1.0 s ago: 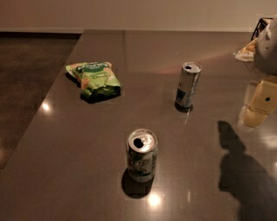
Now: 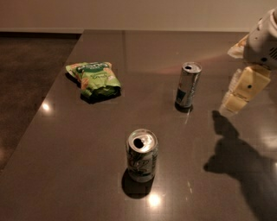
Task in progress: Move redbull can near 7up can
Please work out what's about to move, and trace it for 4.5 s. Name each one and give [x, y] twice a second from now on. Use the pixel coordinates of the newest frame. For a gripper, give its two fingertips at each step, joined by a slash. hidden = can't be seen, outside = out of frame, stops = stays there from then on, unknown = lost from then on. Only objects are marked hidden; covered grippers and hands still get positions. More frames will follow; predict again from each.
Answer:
slim Red Bull can: [188, 85] [188, 85] [188, 85] [188, 85] [187, 85] [184, 87] [176, 92] [167, 99] [157, 114] [154, 122]
robot gripper: [225, 113]/[229, 53] [206, 100]/[218, 49] [190, 92]/[208, 48] [184, 90]/[200, 52] [182, 87]/[192, 60] [179, 85]/[183, 67] [172, 90]/[173, 70] [164, 98]/[162, 77] [155, 114]/[148, 91] [154, 125]/[143, 102]

